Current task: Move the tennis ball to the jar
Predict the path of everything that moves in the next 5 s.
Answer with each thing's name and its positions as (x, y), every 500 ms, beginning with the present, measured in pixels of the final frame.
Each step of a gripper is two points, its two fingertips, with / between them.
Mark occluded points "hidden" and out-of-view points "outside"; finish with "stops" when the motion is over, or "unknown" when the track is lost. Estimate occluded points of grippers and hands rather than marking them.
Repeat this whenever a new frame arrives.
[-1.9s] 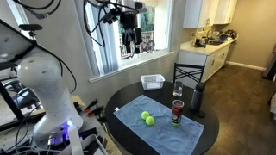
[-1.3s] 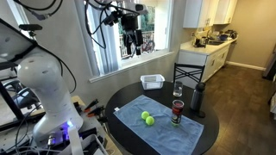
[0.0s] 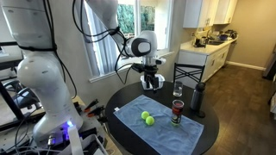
gripper: (155, 93)/(148, 89) (157, 93)/(149, 89) (156, 93)/(149, 89) (152, 97)/(143, 92) (154, 108)/(145, 103) (155, 115)/(146, 110) (154, 118)/(145, 113) (155, 113)/(145, 111) (147, 112)/(138, 111) (148, 114)/(138, 114) (152, 111)/(144, 114)

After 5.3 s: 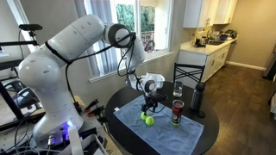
yellow-green tennis ball: (145, 115) (145, 115) (145, 116) (144, 116) (146, 112) (153, 106) (162, 100) (169, 96) (175, 97) (177, 98) (177, 103)
gripper: (154, 112)/(145, 115) (151, 115)/(142, 117) (148, 114)/(140, 117) (148, 116)/(142, 117) (148, 114)/(143, 115) (157, 104)/(151, 106) (166, 99)/(160, 101) (173, 94)/(166, 97) (179, 96)/(171, 98) (181, 97)/(173, 100) (182, 97)/(173, 100)

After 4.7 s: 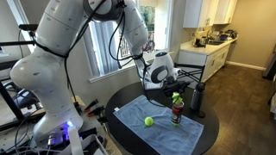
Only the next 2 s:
yellow-green tennis ball: (177, 99) (176, 107) (175, 115) stops

